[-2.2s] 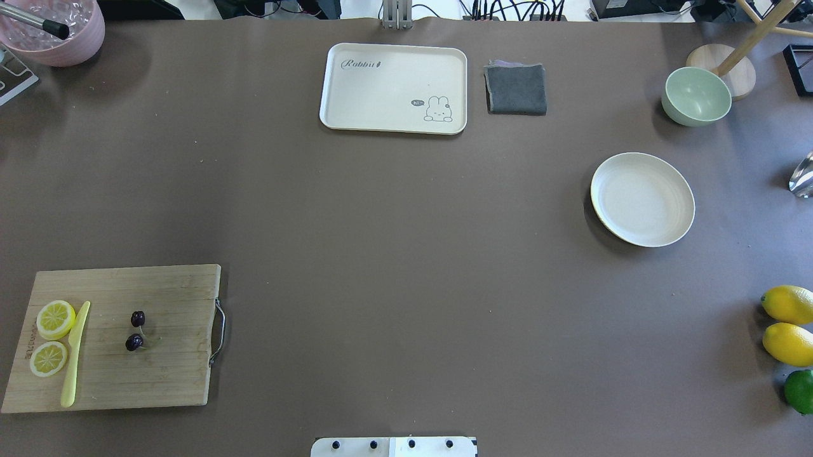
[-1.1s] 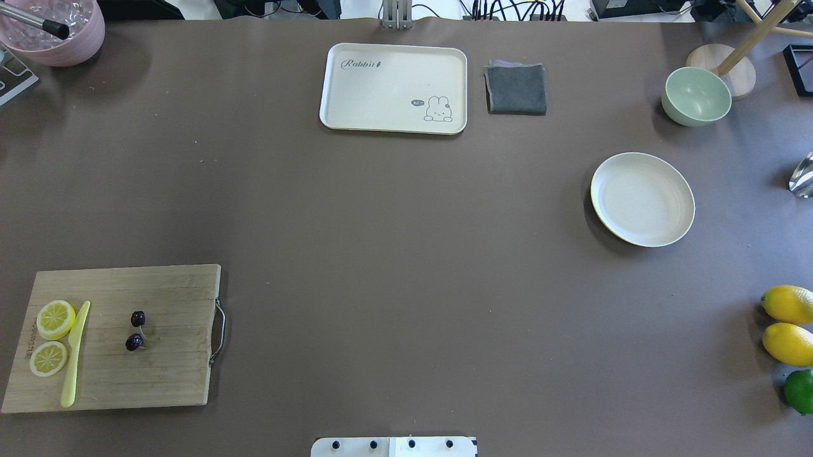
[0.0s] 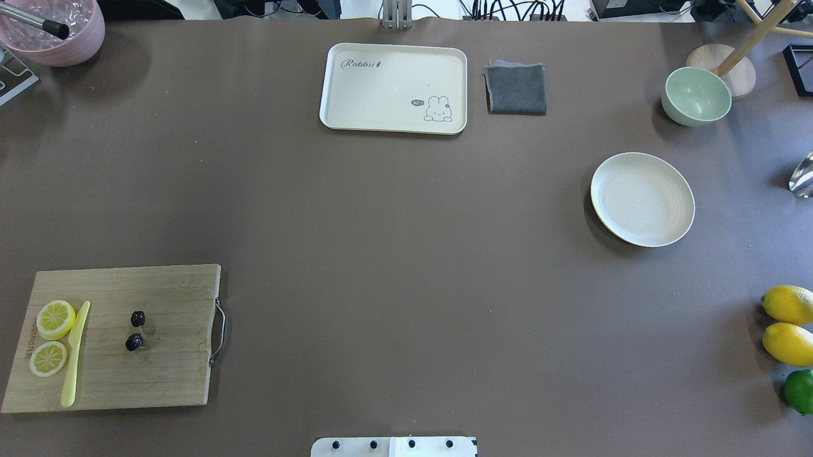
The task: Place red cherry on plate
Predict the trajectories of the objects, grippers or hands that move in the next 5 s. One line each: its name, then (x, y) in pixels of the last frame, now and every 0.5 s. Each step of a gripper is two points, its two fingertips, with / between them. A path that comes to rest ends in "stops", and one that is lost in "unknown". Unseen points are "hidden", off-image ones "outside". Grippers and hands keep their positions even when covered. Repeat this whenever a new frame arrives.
round cream plate: (643, 199) (643, 199) (643, 199) (643, 199) (643, 199) (643, 199) (633, 193) (607, 186) (526, 209) (445, 253) (409, 279)
robot's left gripper: outside outside outside outside outside outside outside outside outside/(43, 202) (77, 257)/(124, 249) (104, 307)/(150, 303)
robot's right gripper: outside (797, 190)/outside (723, 180)/(756, 173) (683, 189)/(713, 183) (681, 198)/(705, 193) (679, 202)/(694, 199) (681, 198)/(682, 197) (652, 178)/(654, 178) (573, 210)/(575, 210) (494, 257)/(496, 257) (459, 282)/(461, 282)

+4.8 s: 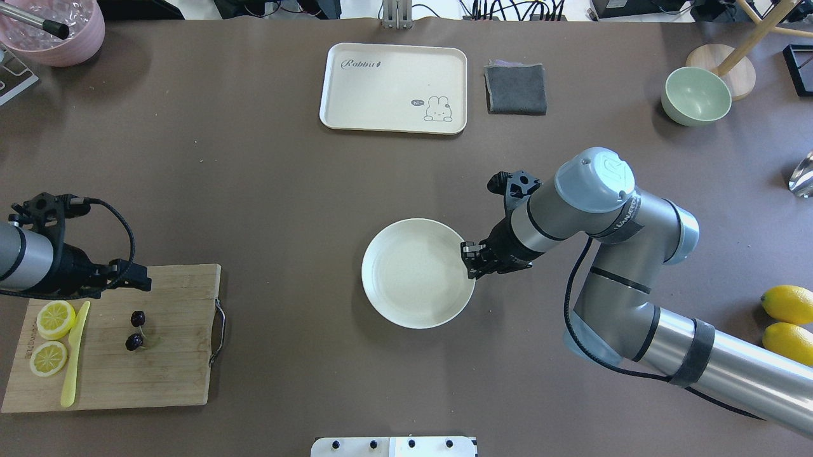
round cream plate: (418, 273) (401, 285) stops
pair of dark red cherries: (137, 331) (137, 331) (137, 331) (139, 331) (142, 330) (165, 321) (259, 290) (361, 285) (390, 287) stops
robot's left gripper: (100, 289)/(147, 282) (105, 319)/(149, 316) (112, 322)/(144, 319) (121, 322)/(150, 320) (137, 321)/(148, 320) (161, 311)/(167, 311) (256, 281)/(263, 280) (358, 276)/(364, 274) (388, 278)/(395, 277) (370, 269)/(403, 263) (239, 212)/(290, 207)
robot's right gripper: (471, 274)/(473, 274) (453, 287)/(455, 287) (452, 287)/(455, 287) (451, 286)/(462, 287) (438, 277)/(477, 281) (441, 265)/(485, 271) (494, 225)/(538, 233) (576, 212)/(618, 214) (622, 211)/(665, 210) (632, 211)/(675, 210) (680, 205)/(724, 203)

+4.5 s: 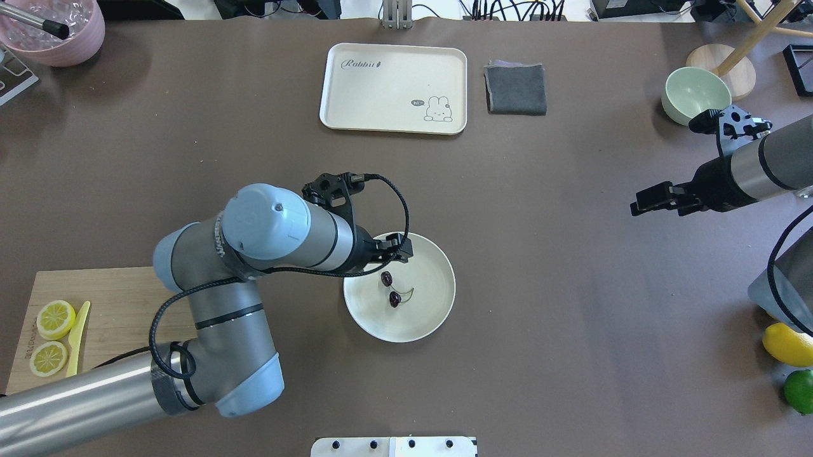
robot's left gripper: (368, 268)/(403, 261) (234, 210)/(285, 206) (7, 153)/(57, 167) outside outside outside outside stops
robot's right gripper: (632, 211)/(675, 210) (682, 205)/(726, 203) (764, 204)/(808, 197) (809, 202)/outside outside outside outside outside outside stops

